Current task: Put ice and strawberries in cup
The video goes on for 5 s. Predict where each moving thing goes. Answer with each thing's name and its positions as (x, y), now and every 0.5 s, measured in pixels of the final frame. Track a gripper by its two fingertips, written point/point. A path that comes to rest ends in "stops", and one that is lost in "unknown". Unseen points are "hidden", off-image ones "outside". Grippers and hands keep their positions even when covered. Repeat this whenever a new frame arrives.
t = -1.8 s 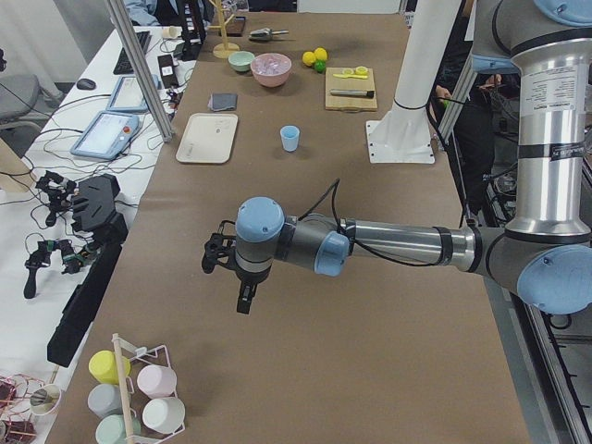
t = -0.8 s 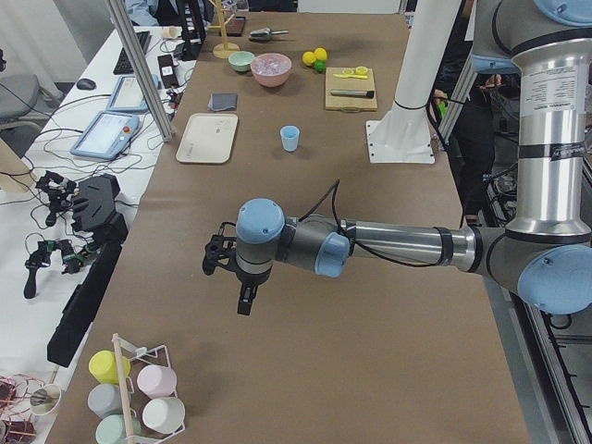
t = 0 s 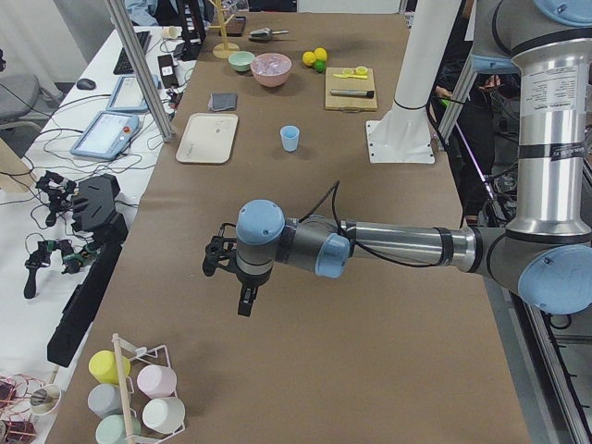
right gripper: outside outside outside outside outside outside outside (280, 23)/(281, 21) (280, 38)/(281, 36) (277, 53)/(277, 51) (272, 65)/(273, 63)

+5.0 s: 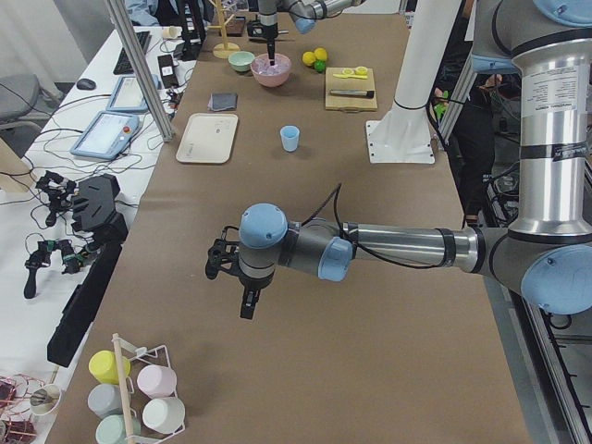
clear ice cube: hidden hidden hidden hidden hidden hidden hidden (264, 76) (271, 89) (281, 106) (291, 123)
right gripper: (272, 66)/(273, 64) (274, 72)/(275, 70) (274, 74)/(275, 72) (274, 74)/(275, 72) (274, 75)/(275, 73) (271, 75)/(272, 73) (268, 75)/(269, 74) (264, 76)/(265, 74) (271, 89)/(272, 87) (281, 106)/(283, 104) (291, 123)/(293, 121)

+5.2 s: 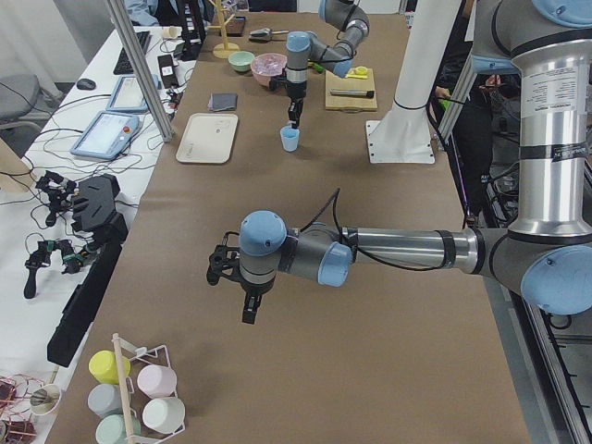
right gripper: (294, 129)/(296, 126) (291, 123)/(296, 117) (288, 118)/(295, 109) (281, 104)/(289, 95) (270, 83)/(276, 76) (259, 62)/(263, 57) (255, 58)/(258, 55) (254, 62)/(257, 59) stops

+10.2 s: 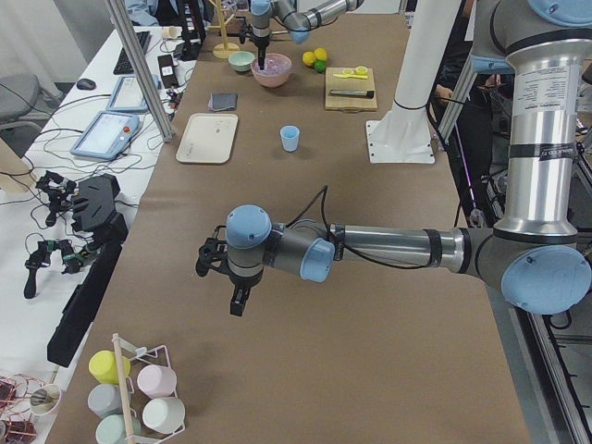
clear ice cube: (263, 71) (263, 71) (263, 71) (263, 71) (263, 71) (263, 68) (263, 65) (264, 66) (270, 77) (277, 103) (283, 118)
right gripper: (261, 70)/(262, 68) (261, 71)/(262, 69) (262, 72)/(262, 70) (262, 72)/(263, 70) (263, 71)/(264, 69) (263, 68)/(264, 66) (263, 65)/(264, 63) (264, 65)/(266, 62) (271, 76)/(272, 73) (278, 101)/(280, 98) (284, 116)/(286, 113)

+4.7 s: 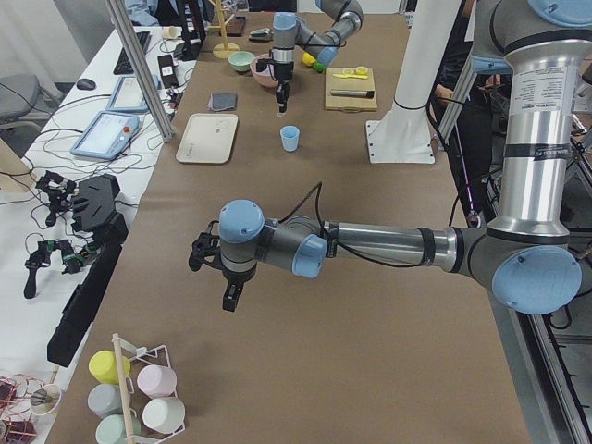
clear ice cube: (280, 115) (285, 121) (289, 125) hidden hidden hidden hidden hidden hidden hidden hidden
right gripper: (281, 113)/(283, 110) (286, 120)/(288, 116) (285, 117)/(289, 113) (276, 95)/(281, 90) (267, 75)/(273, 69) (265, 67)/(269, 63) (264, 61)/(265, 58) (267, 67)/(268, 64) (270, 71)/(270, 68) stops

